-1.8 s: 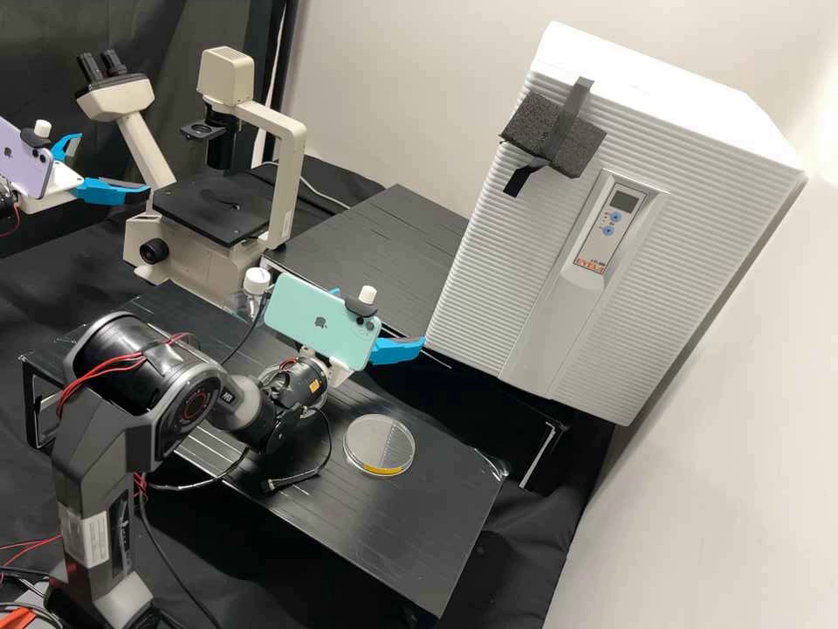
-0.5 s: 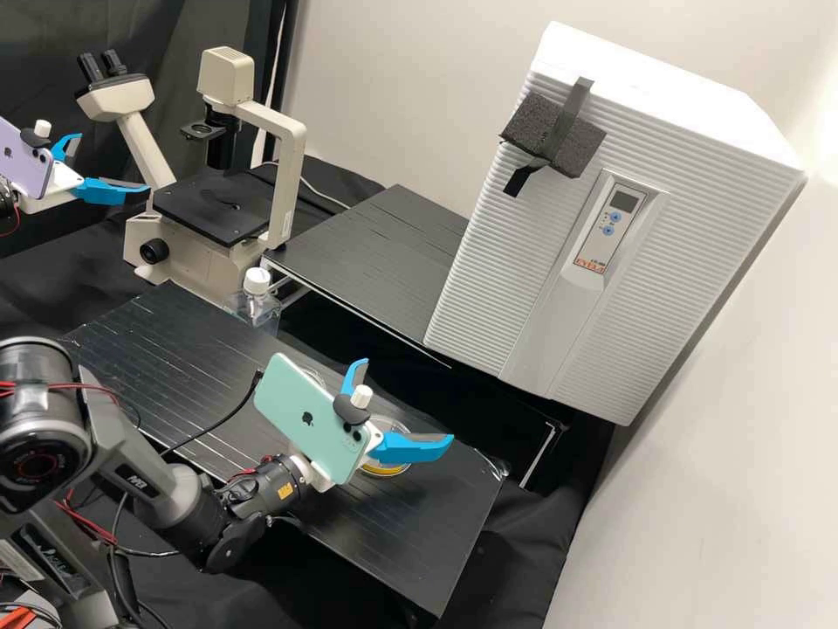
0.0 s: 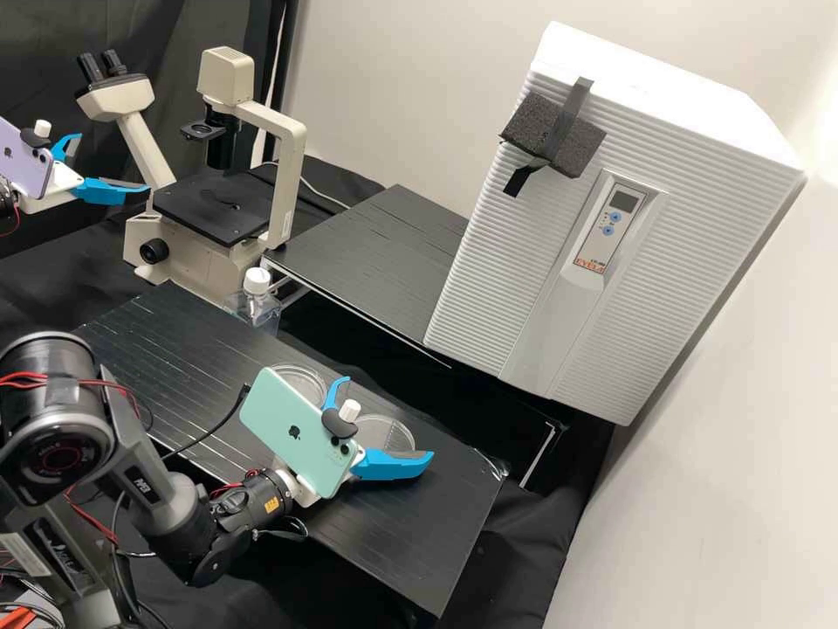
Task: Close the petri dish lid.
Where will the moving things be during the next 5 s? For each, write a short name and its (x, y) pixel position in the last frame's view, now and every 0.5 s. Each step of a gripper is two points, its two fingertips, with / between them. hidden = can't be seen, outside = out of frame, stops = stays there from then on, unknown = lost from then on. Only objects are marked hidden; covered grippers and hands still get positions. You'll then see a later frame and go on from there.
robot's right gripper: (424, 463)/(344, 388) (427, 472)/(347, 397) (429, 474)/(349, 399) (437, 478)/(358, 399) (431, 476)/(350, 400) (431, 482)/(351, 407) (430, 481)/(353, 404) (433, 477)/(356, 404) (426, 461)/(372, 411) stops

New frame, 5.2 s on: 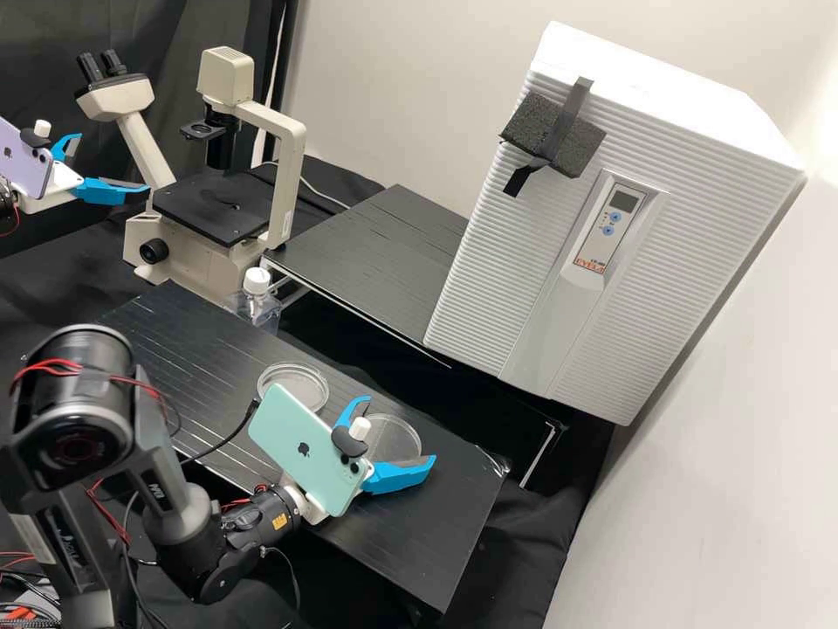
clear petri dish lid with yellow tape: (386, 443) (335, 375) (272, 358) (267, 359) (289, 366) (300, 375) (300, 387) (289, 378) (276, 371) (285, 375) (293, 381)
robot's right gripper: (424, 465)/(369, 412) (379, 390)/(311, 350) (315, 355)/(238, 336) (309, 351)/(235, 335) (331, 360)/(260, 339) (340, 375)/(273, 351) (346, 386)/(277, 361) (334, 379)/(262, 354) (319, 368)/(246, 345) (329, 375)/(259, 349) (336, 382)/(267, 354)

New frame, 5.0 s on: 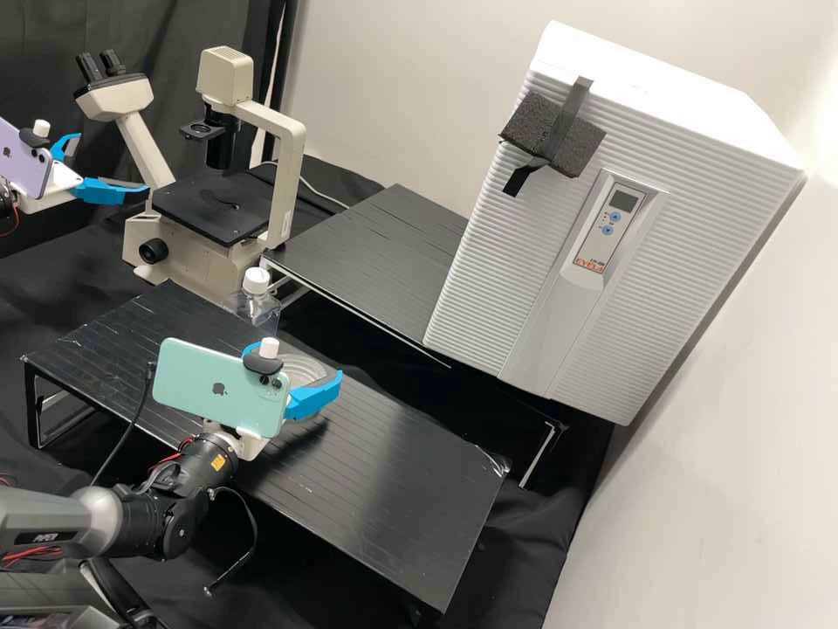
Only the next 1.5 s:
robot's right gripper: (336, 382)/(267, 354) (348, 394)/(247, 356) (351, 402)/(251, 363) (365, 388)/(263, 336)

